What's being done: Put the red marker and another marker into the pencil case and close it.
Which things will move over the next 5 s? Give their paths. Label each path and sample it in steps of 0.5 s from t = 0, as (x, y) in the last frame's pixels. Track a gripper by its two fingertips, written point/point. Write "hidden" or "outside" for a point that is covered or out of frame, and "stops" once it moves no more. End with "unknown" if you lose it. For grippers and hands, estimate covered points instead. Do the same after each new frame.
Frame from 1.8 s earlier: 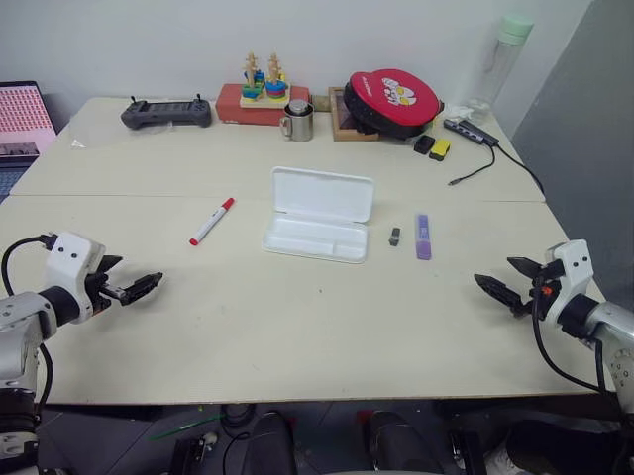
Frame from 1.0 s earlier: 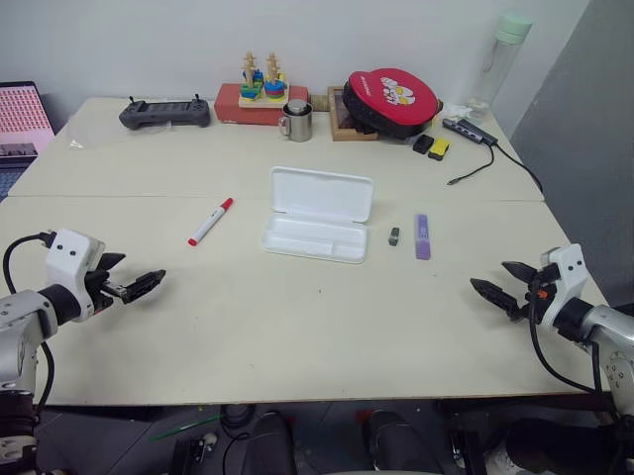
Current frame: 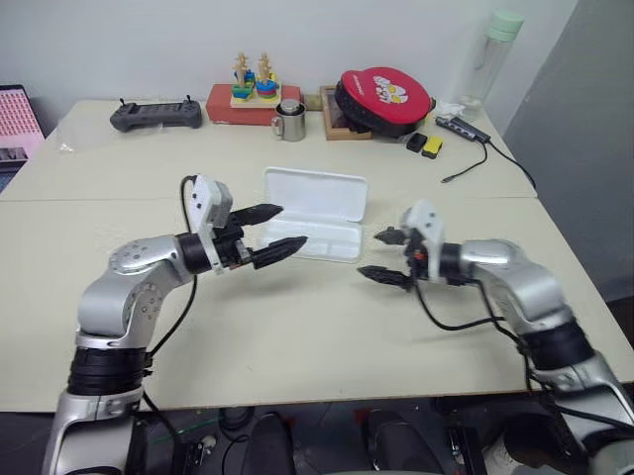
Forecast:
white plastic pencil case: (319, 215) (319, 215) (328, 212) (319, 230) (315, 239) (314, 245) stops
white marker with red cap: hidden (212, 222) (212, 222) (212, 222) (212, 222) (212, 222) (216, 215) (218, 201) (221, 187) (288, 197) (327, 239)
left gripper: (307, 237)/(283, 208) (301, 237)/(277, 208) (299, 236)/(275, 206) (298, 241)/(274, 211) (269, 237)/(241, 213) (233, 231)/(200, 215) (217, 231)/(183, 222) (219, 218)/(195, 211) (220, 205)/(207, 200) (276, 212)/(270, 202) (307, 246)/(305, 234)
right gripper: (358, 269)/(373, 237) (337, 275)/(347, 249) (336, 263)/(342, 252) (333, 280)/(335, 273) (326, 276)/(332, 258) (318, 266)/(330, 233) (315, 254)/(331, 213) (324, 243)/(342, 202) (333, 231)/(352, 191) (377, 222)/(400, 185) (400, 232)/(429, 199)

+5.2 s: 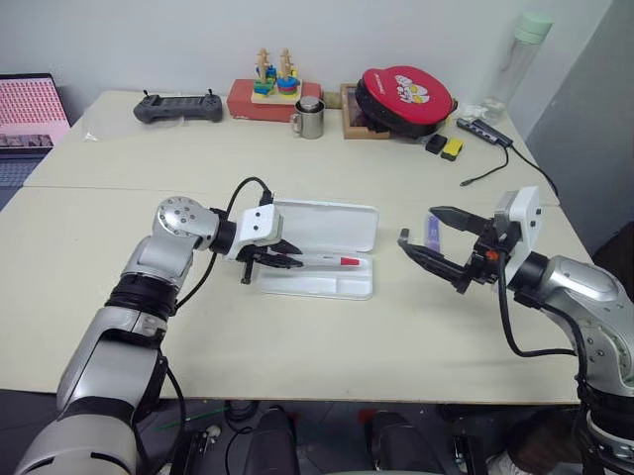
flat purple pencil lead case: (423, 237) (423, 237) (430, 237) (434, 236) (447, 195) (387, 225) (326, 256) (298, 271) (297, 276) (295, 281) (295, 282)
left gripper: (303, 264)/(302, 252) (323, 266)/(322, 231) (375, 240)/(363, 199) (386, 225)/(371, 182) (367, 214)/(351, 173) (313, 241)/(297, 202) (260, 268)/(244, 230) (254, 273)/(237, 235) (286, 255)/(269, 217) (318, 237)/(300, 200) (330, 232)/(312, 194)
right gripper: (397, 240)/(429, 209) (414, 236)/(448, 212) (413, 248)/(445, 237) (430, 248)/(442, 245) (443, 210)/(455, 206) (389, 239)/(397, 230) (335, 269)/(340, 254) (322, 274)/(332, 257) (357, 253)/(379, 235) (391, 232)/(426, 213) (394, 232)/(420, 219)

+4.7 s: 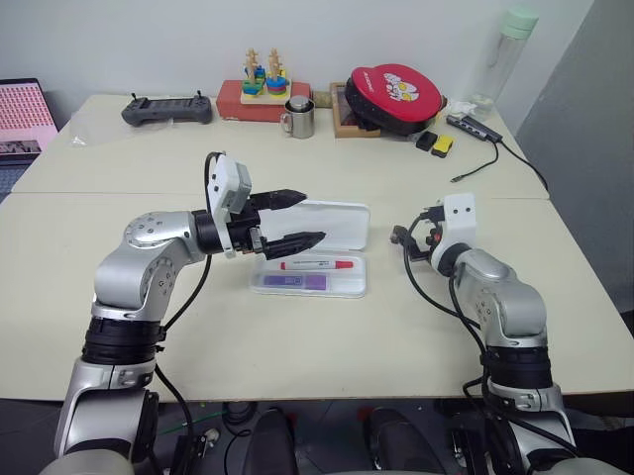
white plastic pencil case: (313, 248) (313, 248) (313, 248) (313, 248) (313, 248) (313, 248) (313, 248) (312, 252) (312, 256) (310, 264) (309, 272)
small grey and black eraser: (395, 237) (397, 236) (405, 220) (382, 244) (349, 270) (347, 277) (345, 285) (345, 287) (345, 287) (345, 287) hidden
left gripper: (326, 234)/(307, 196) (333, 231)/(315, 193) (343, 227)/(326, 188) (310, 245)/(301, 203) (301, 259)/(295, 217) (304, 259)/(296, 216) (305, 248)/(295, 206) (292, 234)/(278, 194) (275, 219)/(258, 182) (273, 232)/(257, 196) (287, 269)/(276, 232)
right gripper: (394, 229)/(429, 211) (393, 235)/(414, 225) (400, 223)/(412, 218) (378, 250)/(386, 241) (347, 276)/(353, 266) (345, 283)/(350, 273) (335, 286)/(351, 259) (334, 261)/(348, 239) (335, 230)/(343, 219) (336, 234)/(340, 229) (338, 268)/(342, 263)

